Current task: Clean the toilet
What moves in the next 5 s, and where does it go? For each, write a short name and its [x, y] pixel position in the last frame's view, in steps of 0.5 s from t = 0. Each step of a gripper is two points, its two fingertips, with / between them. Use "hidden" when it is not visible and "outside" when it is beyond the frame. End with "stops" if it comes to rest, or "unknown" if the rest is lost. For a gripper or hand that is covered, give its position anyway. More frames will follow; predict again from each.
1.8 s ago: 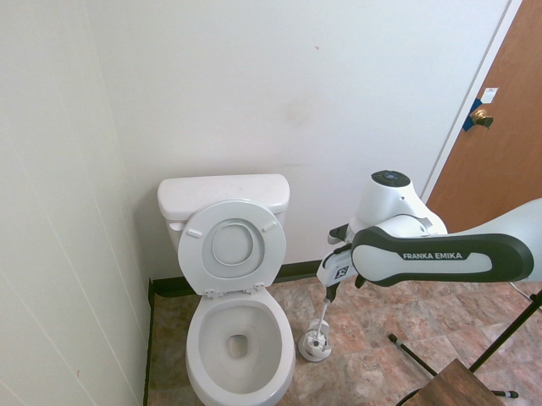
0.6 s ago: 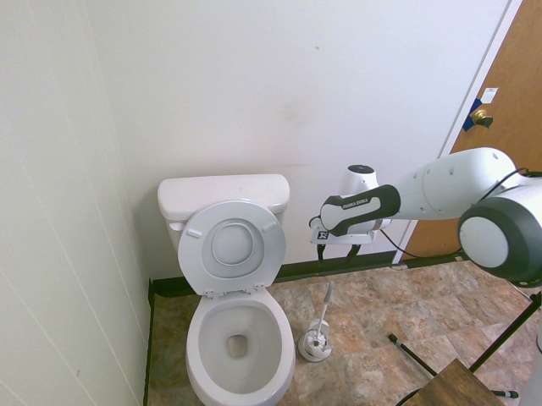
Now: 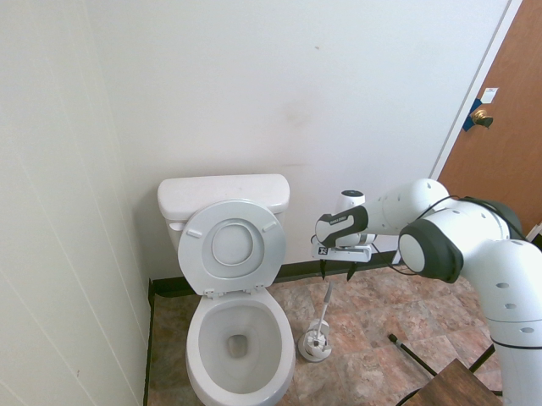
white toilet brush: [320, 326] [320, 326] [320, 326] [320, 326] [320, 325] [319, 325] [320, 325] [323, 325] [330, 320] [337, 295] [312, 285]
robot gripper: [324, 280]/[347, 281] [321, 287]/[344, 288] [319, 294]/[342, 296] [319, 295]/[338, 296] [320, 295]/[333, 296] [324, 296]/[329, 295] [324, 297]/[329, 296] [330, 299]/[335, 299] [340, 292]/[346, 292] [352, 272]/[357, 270] [330, 262]/[335, 259]

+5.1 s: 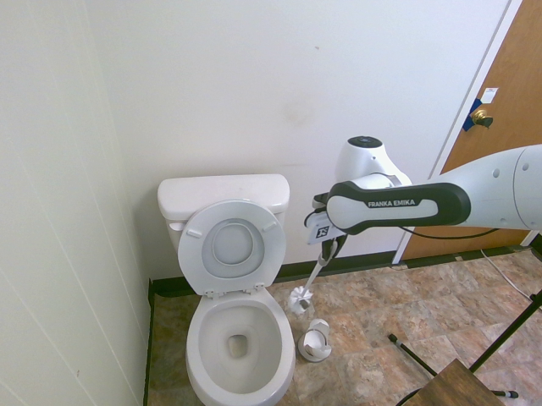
white toilet brush: [308, 284] [269, 293] [252, 308] [236, 315] [230, 318] [234, 327] [239, 337] [248, 329] [259, 315] [245, 315] [234, 318]
robot gripper: [327, 261]/[332, 258] [287, 267]/[293, 264] [261, 282]/[267, 279] [240, 291]/[246, 289] [232, 297]/[238, 294] [236, 306]/[242, 304] [240, 316]/[246, 314] [253, 304]/[259, 302] [268, 284]/[274, 282] [250, 283]/[256, 282] [238, 285]/[244, 282]

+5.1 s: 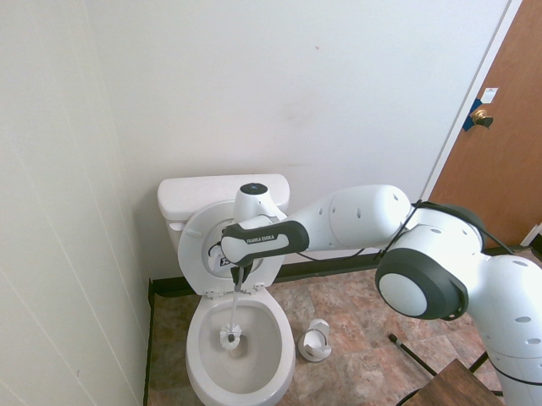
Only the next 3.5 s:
white toilet brush: [233, 319] [254, 305] [294, 293] [319, 289] [322, 300] [325, 311] [326, 318] [322, 320]
robot gripper: [236, 285]/[242, 282] [260, 271]/[266, 268] [305, 258]/[311, 255] [331, 255]/[337, 253] [332, 266]/[338, 265] [332, 277]/[338, 276] [331, 284]/[337, 283] [328, 285]/[333, 285]

